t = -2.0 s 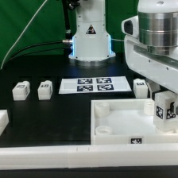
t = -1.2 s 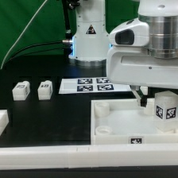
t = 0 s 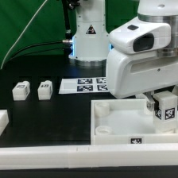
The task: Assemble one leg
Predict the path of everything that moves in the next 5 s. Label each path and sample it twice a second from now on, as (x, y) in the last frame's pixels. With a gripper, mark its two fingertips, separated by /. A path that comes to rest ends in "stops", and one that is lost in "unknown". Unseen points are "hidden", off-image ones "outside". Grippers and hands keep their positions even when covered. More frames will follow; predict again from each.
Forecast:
gripper: (154, 110)/(173, 104) (156, 109)/(171, 105) (157, 107)/(174, 107) (161, 105)/(175, 110) (162, 104)/(175, 111) (154, 102)/outside (150, 105)/outside (149, 109)/outside (154, 109)/(175, 103) (158, 108)/(172, 104) (158, 106)/(175, 106)

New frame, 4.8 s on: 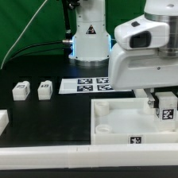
gripper: (158, 107)/(174, 105) (159, 104)/(176, 107) (162, 103)/(174, 109) (157, 100)/outside (151, 102)/outside (148, 106)/outside (149, 109)/outside (156, 106)/(171, 102) (157, 106)/(171, 103) (159, 104)/(176, 104) (161, 101)/(176, 106)

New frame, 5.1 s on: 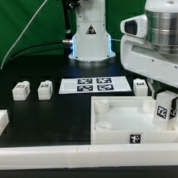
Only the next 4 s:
white table leg with tags: (166, 111) (165, 112) (165, 113) (165, 113) (165, 113) (165, 113) (164, 113) (157, 113) (149, 112)
white square tabletop: (135, 119) (135, 120) (134, 122) (134, 122) (134, 122) (134, 122) (134, 122) (127, 118) (120, 113)
gripper: (162, 101)/(175, 107) (163, 101)/(174, 108) (153, 99)/outside (148, 103)/outside (149, 107)/outside (155, 106)/(175, 103) (158, 106)/(172, 103) (159, 104)/(176, 105) (146, 101)/(161, 107)

